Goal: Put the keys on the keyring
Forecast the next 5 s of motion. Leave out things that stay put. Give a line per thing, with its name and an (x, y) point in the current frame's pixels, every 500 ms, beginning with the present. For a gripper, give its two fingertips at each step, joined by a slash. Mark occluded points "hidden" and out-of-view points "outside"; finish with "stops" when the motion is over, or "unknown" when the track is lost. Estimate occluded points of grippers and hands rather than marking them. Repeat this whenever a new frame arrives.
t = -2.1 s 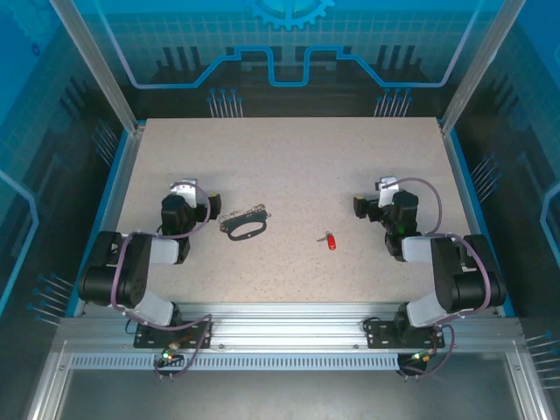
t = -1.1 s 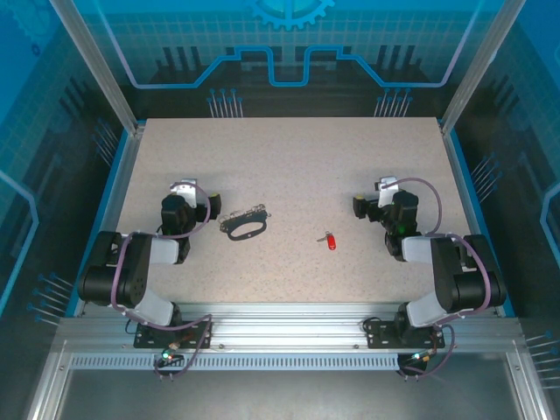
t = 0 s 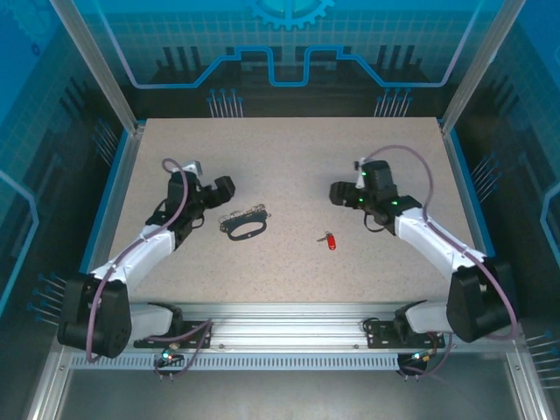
metal key holder plate with rings: (244, 222) (244, 222) (244, 222) (244, 222) (245, 222) (246, 225) (254, 232) (262, 239) stops
robot's left gripper: (201, 192)/(227, 183) (219, 205)/(242, 193) (218, 208)/(242, 195) (219, 208)/(243, 195) (220, 205)/(244, 192) (223, 207)/(246, 195) (234, 214)/(259, 203) (247, 223)/(272, 214) (245, 222)/(270, 214) (231, 217)/(256, 206) (231, 219)/(255, 208)
robot's right gripper: (335, 191)/(358, 192) (272, 210)/(285, 204) (270, 222)/(278, 214) (265, 221)/(273, 212) (268, 220)/(272, 216) (272, 223)/(273, 222) (285, 233)/(285, 233) (286, 252)/(293, 248) (286, 246)/(299, 238) (281, 262)/(289, 253) (281, 256)/(288, 248)

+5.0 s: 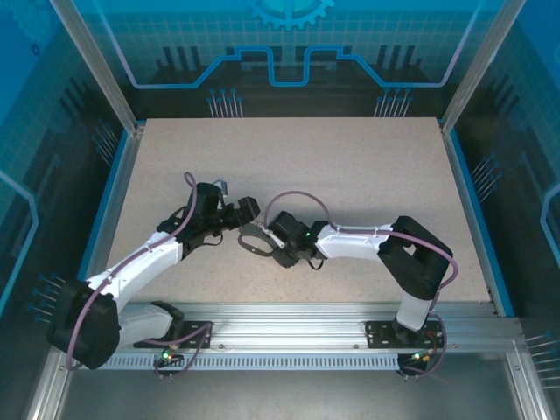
metal key holder plate with rings: (261, 239) (261, 238) (262, 236) (269, 227) (270, 230) (269, 235) stops
robot's right gripper: (281, 256)/(288, 248) (282, 252)/(286, 247) (286, 246)/(286, 246) (287, 223)/(287, 223) (287, 220)/(287, 219) (292, 248)/(292, 247) stops

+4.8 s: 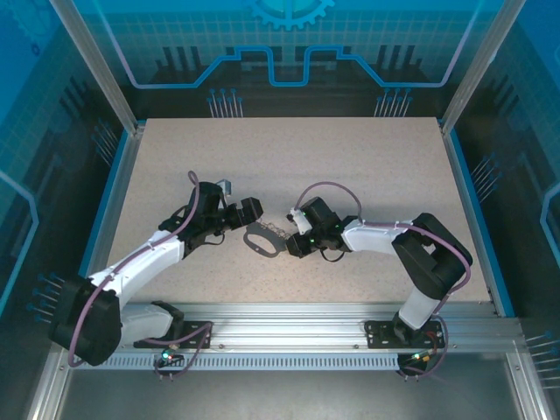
metal key holder plate with rings: (266, 238) (266, 238) (263, 232) (262, 221) (270, 202) (265, 203) (264, 205) (267, 205) (269, 204) stops
robot's left gripper: (235, 218)/(259, 209) (235, 219)/(259, 209) (237, 215)/(261, 205) (240, 199)/(265, 192) (245, 183)/(262, 180) (257, 178)/(264, 178) (263, 177)/(266, 177) (269, 180)/(271, 181) (264, 182)/(268, 182) (270, 184)/(274, 184) (267, 175)/(272, 176)
robot's right gripper: (289, 248)/(292, 246) (289, 247)/(290, 246) (289, 240)/(290, 239) (276, 212)/(277, 211) (278, 186)/(279, 186) (272, 179)/(273, 178) (272, 178)/(272, 178) (275, 178)/(275, 178) (279, 178)/(279, 178) (276, 177)/(276, 177) (275, 180)/(275, 180)

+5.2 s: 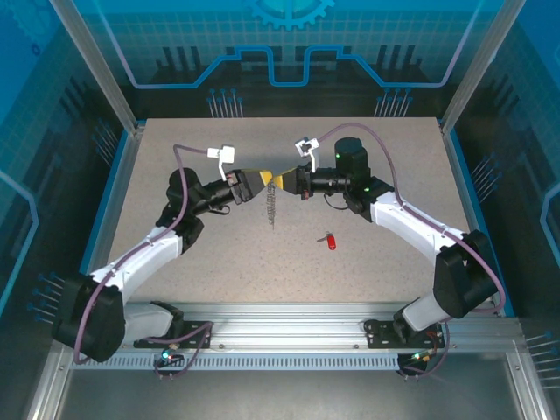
robot's left gripper: (266, 173)/(271, 174) (262, 180)/(267, 181) (269, 183)/(272, 183) (273, 182)/(273, 182) (272, 182)/(272, 182) (272, 178)/(273, 179) (275, 180)/(275, 180) (277, 182)/(277, 182) (277, 181)/(278, 181) (265, 173)/(273, 176) (271, 178)/(275, 179)
robot's right gripper: (275, 180)/(275, 180) (275, 181)/(276, 180) (275, 181)/(275, 180) (276, 181)/(276, 180) (295, 175)/(301, 173) (282, 191)/(287, 190) (281, 189)/(285, 187) (281, 185)/(283, 184) (282, 186)/(282, 185) (289, 181)/(289, 181) (288, 183)/(288, 183)

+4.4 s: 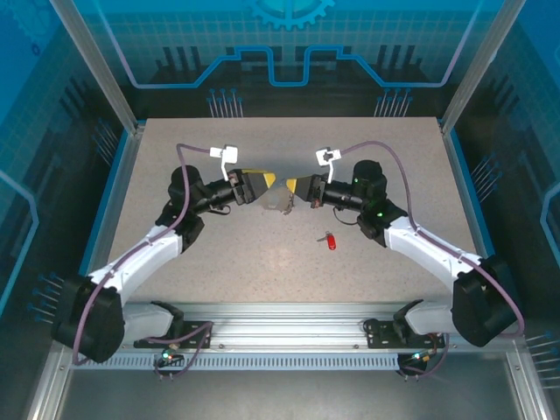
metal key holder plate with rings: (279, 199) (280, 200) (281, 201) (282, 202) (283, 192) (280, 196) (277, 199) (280, 199) (284, 199) (293, 201) (299, 204)
robot's left gripper: (267, 174)/(274, 177) (269, 177)/(273, 179) (280, 180)/(282, 182) (274, 177)/(278, 179) (274, 178)/(277, 179) (277, 176)/(279, 177) (277, 174)/(279, 176) (277, 174)/(278, 175) (280, 173)/(280, 174) (291, 173)/(291, 173) (297, 178)/(297, 178)
robot's right gripper: (288, 183)/(289, 182) (288, 183)/(289, 182) (288, 184)/(288, 184) (288, 182)/(289, 182) (288, 173)/(289, 172) (286, 174)/(287, 174) (285, 175)/(285, 175) (284, 176)/(284, 176) (285, 177)/(285, 176) (306, 177)/(308, 174) (304, 189)/(306, 184)

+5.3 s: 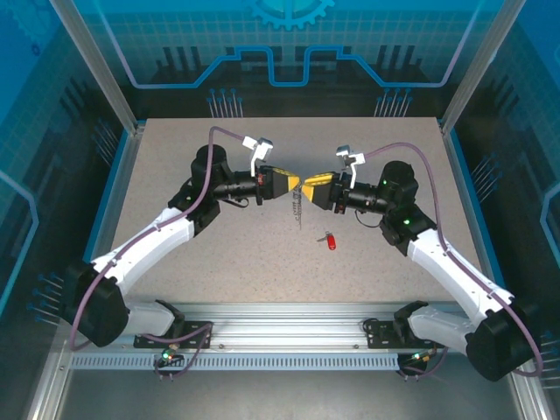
metal key holder plate with rings: (297, 205) (299, 207) (299, 207) (298, 203) (297, 201) (297, 199) (301, 198) (302, 200) (300, 203) (299, 205) (309, 207)
robot's left gripper: (298, 180)/(298, 180) (299, 181)/(299, 181) (299, 181)/(299, 181) (283, 168)/(289, 171) (287, 173)/(289, 175) (294, 173)/(295, 175) (296, 176)/(297, 178) (291, 176)/(293, 178) (295, 176)/(297, 178) (299, 177)/(299, 177) (306, 180)/(307, 181)
robot's right gripper: (304, 188)/(306, 183) (301, 185)/(303, 182) (301, 183)/(302, 183) (303, 183)/(304, 183) (306, 176)/(306, 176) (306, 174)/(307, 174) (306, 174)/(306, 174) (306, 176)/(306, 176) (304, 177)/(304, 177) (304, 178)/(305, 177) (316, 183)/(328, 174)

